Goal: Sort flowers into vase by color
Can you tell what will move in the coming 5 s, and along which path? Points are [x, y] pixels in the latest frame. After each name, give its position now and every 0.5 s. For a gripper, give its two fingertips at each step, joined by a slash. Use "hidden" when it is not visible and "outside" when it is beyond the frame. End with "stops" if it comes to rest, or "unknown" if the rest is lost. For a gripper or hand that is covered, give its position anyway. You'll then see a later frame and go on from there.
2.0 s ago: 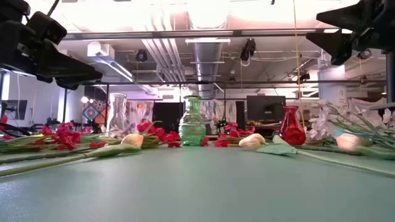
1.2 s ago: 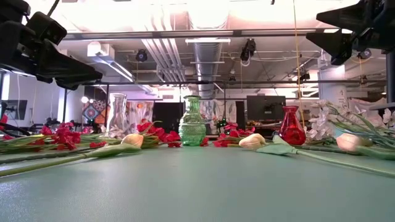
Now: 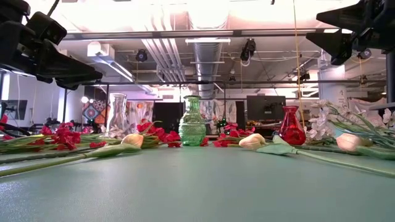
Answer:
peach tulip with green stem: [293, 151] [293, 151] [293, 151] [293, 151] [293, 151] [293, 151] [293, 151] [293, 151] [293, 151] [292, 151] [285, 146]
robot's left gripper: [99, 75]/[93, 72] [100, 75]/[93, 71] [100, 74]/[93, 71] [99, 11]/outside [107, 28]/[102, 14] [113, 44]/[110, 31] [113, 41]/[112, 28] [117, 27]/[115, 15] [115, 22]/[114, 11] [118, 26]/[117, 17] [122, 33]/[122, 24]
robot's right gripper: [314, 28]/[305, 43] [314, 28]/[305, 43] [314, 28]/[305, 42] outside/[300, 21] [304, 21]/[307, 41] [277, 6]/[283, 31] [249, 23]/[265, 47] [238, 63]/[260, 80] [248, 116]/[274, 122] [266, 147]/[285, 144] [273, 156]/[275, 155]

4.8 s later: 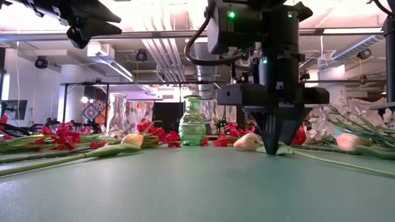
peach tulip with green stem: [289, 151] [278, 139] [227, 72] [218, 42] [210, 23] [210, 41] [209, 46] [208, 53] [208, 60] [207, 68] [207, 72]
robot's left gripper: [121, 31]/[120, 22] [122, 35]/[122, 26] [123, 36]/[123, 27] [121, 47]/[122, 38] [116, 57]/[118, 48] [117, 66]/[119, 59] [118, 67]/[121, 60] [119, 67]/[121, 60] [118, 68]/[122, 60] [115, 91]/[122, 81] [97, 128]/[106, 118]
robot's right gripper: [273, 155]/[281, 153] [267, 140]/[268, 140] [205, 59]/[206, 59] [184, 5]/[185, 5] [212, 27]/[212, 27] [213, 31]/[213, 32] [212, 36]/[212, 37] [208, 46]/[213, 49] [211, 50]/[220, 55] [218, 49]/[229, 57] [218, 46]/[228, 55]

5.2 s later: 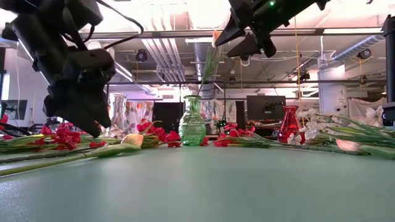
red flower bunch: [121, 143] [121, 143] [121, 143] [123, 143] [126, 112] [128, 72] [127, 31] [126, 19] [127, 27] [127, 32] [123, 37]
peach tulip with green stem: [90, 154] [91, 154] [98, 154] stops
robot's left gripper: [99, 135]/[109, 127] [110, 145]/[121, 141] [111, 148]/[120, 151] [117, 150]/[120, 152] [118, 133]/[118, 133] [124, 72]/[124, 72] [134, 19]/[134, 19] [130, 5]/[130, 5] [129, 26]/[129, 26] [131, 38]/[131, 38] [125, 44]/[125, 44]

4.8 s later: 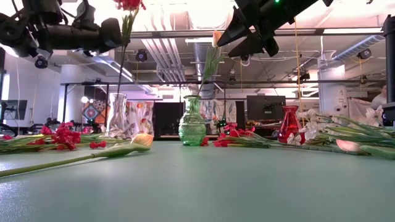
red flower bunch: [125, 36] [120, 40] [120, 39] [125, 57] [129, 76] stops
robot's left gripper: [128, 42]/[128, 42] [123, 47]/[123, 47] [122, 46]/[123, 45] [123, 53]/[128, 50] [124, 68]/[132, 64] [117, 76]/[125, 69] [120, 61]/[117, 44] [118, 36]/[111, 15] [124, 42]/[119, 22] [128, 44]/[123, 25] [128, 41]/[123, 21]
robot's right gripper: [220, 45]/[229, 55] [220, 45]/[229, 55] [220, 45]/[229, 55] [220, 45]/[229, 55] [219, 43]/[228, 54] [225, 41]/[233, 53] [275, 41]/[286, 58] [355, 42]/[380, 64] [391, 117]/outside outside outside

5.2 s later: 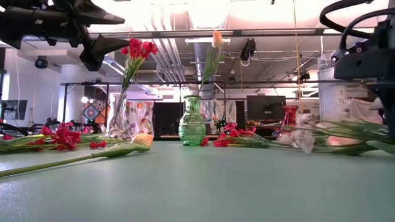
white flower bunch: [344, 133] [336, 118] [302, 47] [301, 14] [293, 17] [289, 25] [285, 30] [277, 27] [270, 23] [282, 27] [288, 35]
robot's left gripper: [128, 41]/[124, 22] [129, 42]/[124, 22] [129, 40]/[124, 20] [129, 40]/[125, 21] [130, 42]/[127, 24] [130, 44]/[128, 26] stops
robot's right gripper: outside [391, 113]/[392, 113] [309, 47]/[309, 47] [298, 2]/[298, 2] [295, 24]/[295, 24] [294, 36]/[295, 36] [289, 41]/[289, 41] [270, 34]/[271, 34] [264, 21]/[265, 22] [286, 37]/[286, 37] [294, 48]/[295, 48]

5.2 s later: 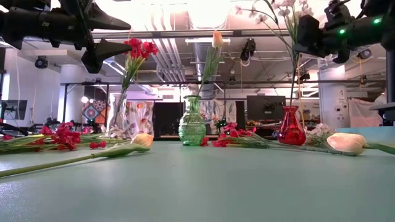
white flower bunch: [289, 38] [288, 44] [275, 82] stops
peach tulip with green stem: [98, 154] [98, 154] [98, 154] [98, 154] [98, 154] [99, 155] [97, 154] [108, 128] [127, 86] [157, 45] [181, 15]
robot's left gripper: [132, 46]/[130, 28] [132, 46]/[130, 28] [132, 47]/[130, 28] [139, 44]/[138, 22] [110, 95]/[118, 74] [100, 135]/[112, 135] [99, 152]/[110, 154] [102, 155]/[104, 156] [128, 105]/[128, 105] outside outside
robot's right gripper: [295, 48]/[295, 48] [290, 53]/[293, 55] [287, 60]/[294, 63] [283, 59]/[295, 63] [283, 51]/[294, 58] [283, 45]/[292, 54] [283, 44]/[292, 53] [282, 43]/[292, 53] [282, 36]/[290, 47] [284, 25]/[289, 40] [277, 29]/[283, 43]

